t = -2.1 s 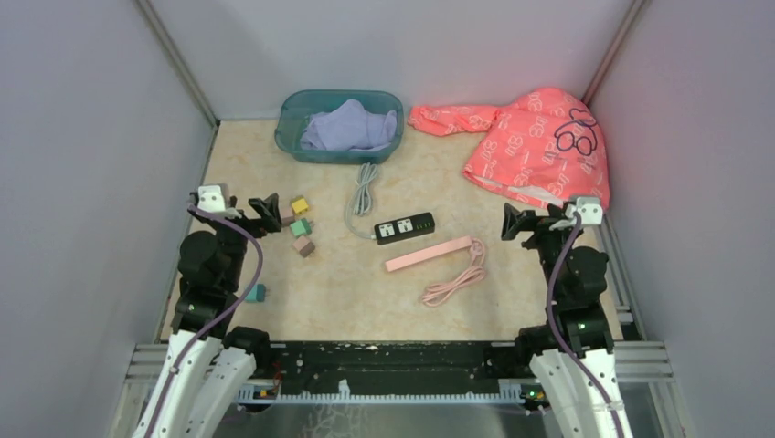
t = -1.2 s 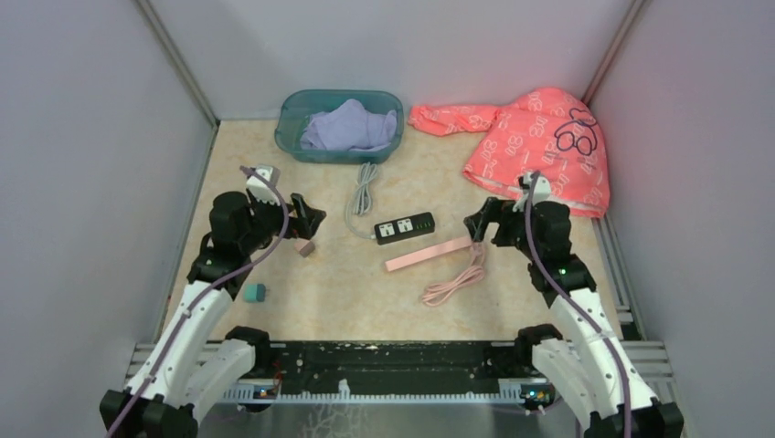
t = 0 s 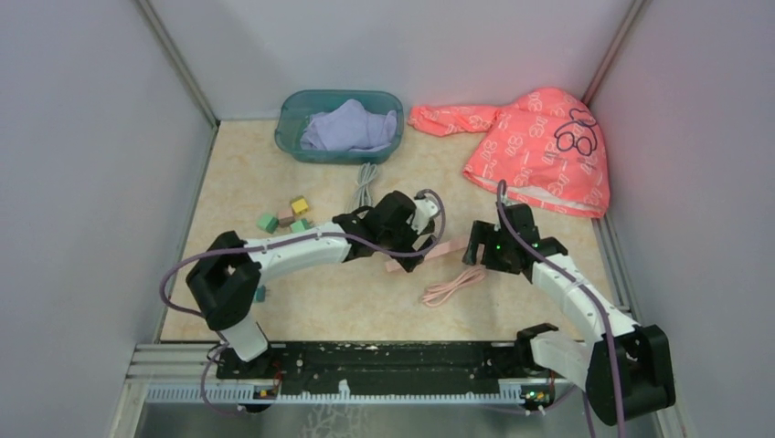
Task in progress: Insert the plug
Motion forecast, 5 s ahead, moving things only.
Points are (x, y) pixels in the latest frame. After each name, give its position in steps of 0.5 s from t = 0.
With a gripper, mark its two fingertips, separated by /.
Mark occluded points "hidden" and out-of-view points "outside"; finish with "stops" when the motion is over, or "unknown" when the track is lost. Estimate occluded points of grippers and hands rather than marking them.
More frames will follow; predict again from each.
pink power strip: (427, 254) (427, 253) (422, 249) (411, 243) (405, 231) (411, 238) (415, 248) (413, 250) (411, 252) stops
bundled pink cord: (458, 279) (457, 276) (454, 264) (457, 252) (476, 216) (487, 202) (499, 208) (503, 213) (503, 215) (500, 216) (494, 218)
robot's left gripper: (401, 237)/(422, 260) (399, 247)/(414, 268) (397, 253)/(403, 261) (384, 247)/(390, 254) (383, 235)/(389, 243) (394, 251)/(398, 260) (399, 254)/(403, 262) (398, 254)/(402, 263) (399, 257)/(402, 266) (394, 258)/(399, 268) (391, 258)/(407, 281)
robot's right gripper: (464, 259)/(492, 265) (461, 266)/(486, 273) (448, 279)/(469, 285) (457, 258)/(463, 260) (484, 200)/(490, 201) (475, 186)/(492, 189) (447, 200)/(467, 206) (440, 232)/(461, 243) (439, 231)/(450, 241) (434, 232)/(439, 237) (429, 231)/(433, 235)

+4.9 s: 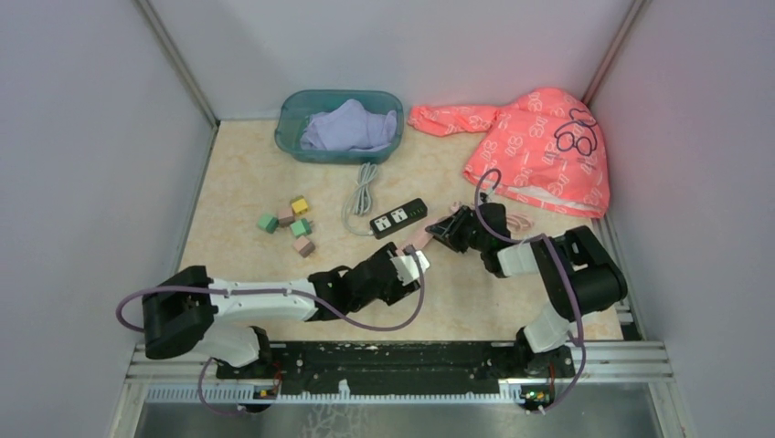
robot's left gripper: (392, 258)/(406, 280) (385, 260)/(405, 280) (381, 264)/(402, 281) (390, 265)/(401, 275) (383, 251)/(403, 267) (364, 244)/(395, 256) (319, 257)/(353, 250) (281, 276)/(308, 254) (258, 294)/(276, 264) (252, 308)/(265, 280) (256, 304)/(266, 283)
robot's right gripper: (428, 230)/(433, 234) (429, 233)/(434, 237) (439, 245)/(445, 248) (447, 237)/(457, 239) (451, 227)/(469, 230) (448, 225)/(476, 227) (442, 229)/(473, 228) (441, 233)/(473, 230) (439, 238)/(471, 233) stops

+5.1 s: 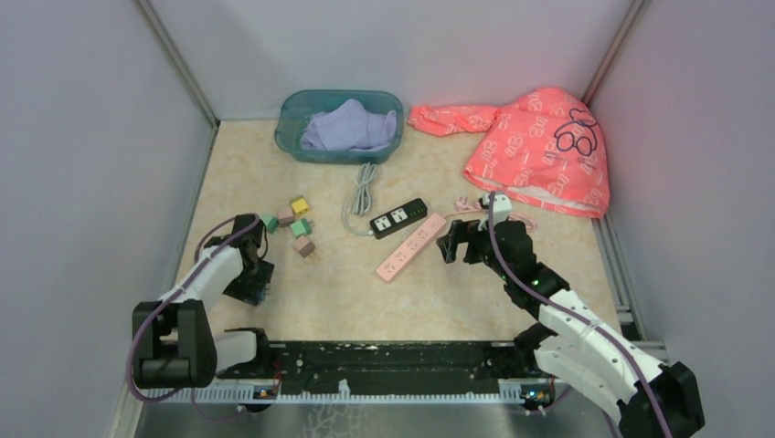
teal plug: (257, 293) (257, 292) hidden hidden (352, 240) (377, 241) (394, 247) (402, 249) (405, 251) (411, 249) (424, 243)
robot's left gripper: (257, 303)/(265, 283) (257, 298)/(265, 283) (267, 280)/(278, 267) (306, 259)/(321, 254) (345, 241)/(360, 245) (375, 242)/(387, 253) (392, 242)/(401, 257) (398, 244)/(406, 259) (400, 244)/(409, 259) (392, 239)/(407, 260) (379, 244)/(399, 260)
robot's right gripper: (438, 239)/(470, 234) (437, 241)/(469, 235) (433, 248)/(463, 242) (427, 245)/(457, 237) (419, 239)/(448, 232) (405, 227)/(430, 222) (392, 226)/(414, 222) (395, 242)/(411, 238) (396, 251)/(407, 248) (404, 246)/(411, 244) (422, 240)/(430, 238)

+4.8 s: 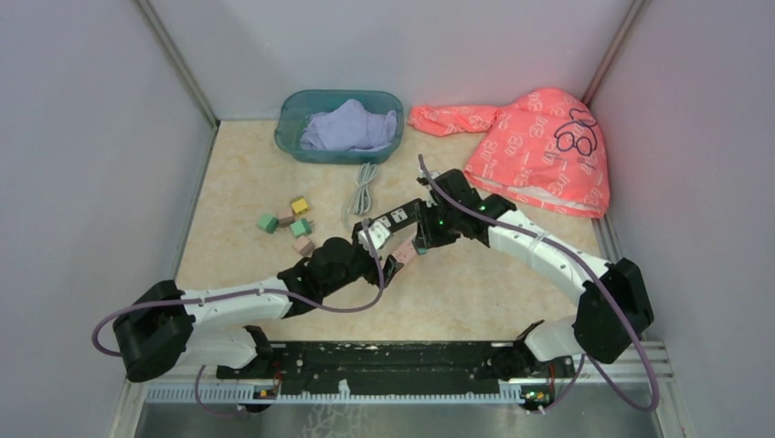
pink power strip: (411, 247) (411, 247) (413, 248) (415, 249) (430, 251) (434, 254) stops
teal plug: (420, 246) (430, 240) hidden hidden (443, 235) stops
robot's left gripper: (383, 242)/(402, 262) (379, 242)/(398, 252) (386, 257)/(400, 262) (398, 260)/(404, 261) (416, 263)/(421, 262) (424, 268)/(430, 267) stops
robot's right gripper: (417, 244)/(425, 242) (429, 237)/(437, 236) (434, 234)/(442, 234) (437, 229)/(445, 230) (443, 232)/(452, 234) (442, 227)/(450, 230) (444, 231)/(452, 233) stops

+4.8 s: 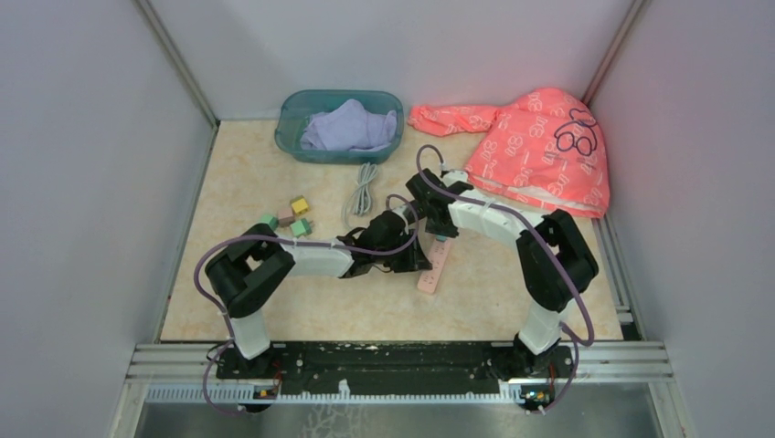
robot's left gripper: (425, 269)/(432, 268) (418, 276)/(428, 275) (399, 268)/(416, 267) (361, 258)/(384, 254) (316, 247)/(342, 236) (291, 254)/(318, 237) (294, 255)/(317, 241) (295, 254)/(313, 243) (302, 251)/(316, 243) (327, 236)/(342, 233) (361, 227)/(375, 232)
robot's right gripper: (441, 235)/(449, 236) (441, 235)/(449, 236) (440, 232)/(449, 234) (430, 229)/(453, 233) (431, 222)/(467, 226) (436, 220)/(471, 221) (439, 224)/(474, 225) (438, 226)/(473, 227) (435, 229)/(470, 228) (427, 227)/(462, 224) (418, 225)/(451, 218)

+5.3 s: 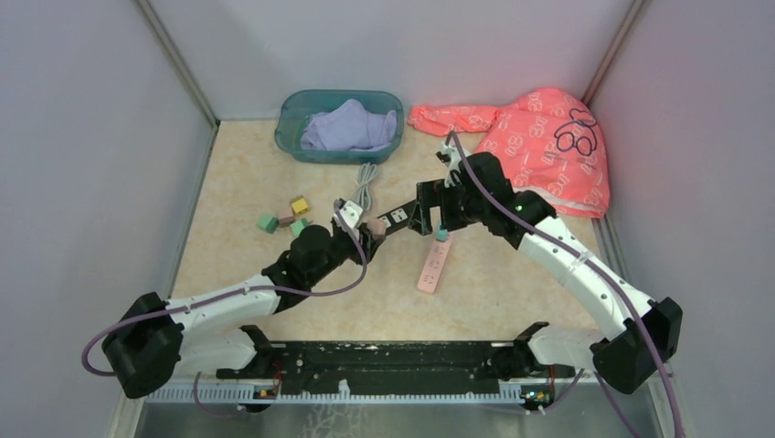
dusty pink plug: (377, 226) (391, 230) (401, 237) (405, 238) (406, 238) (410, 238) (426, 240) (438, 241) hidden hidden hidden
robot's left gripper: (372, 226)/(385, 236) (392, 225)/(402, 240) (402, 228)/(410, 244) (405, 230)/(413, 247) (406, 229)/(414, 246) (405, 230)/(416, 252) (393, 245)/(408, 263) (402, 255)/(417, 265) (414, 265)/(426, 271) (417, 274)/(425, 276) (420, 276)/(427, 278)
robot's right gripper: (410, 224)/(442, 216) (396, 225)/(423, 218) (397, 229)/(416, 224) (398, 234)/(408, 231) (399, 241)/(407, 238) (403, 241)/(409, 239) (423, 239)/(431, 238) (435, 240)/(444, 241) (437, 245)/(446, 246) stops

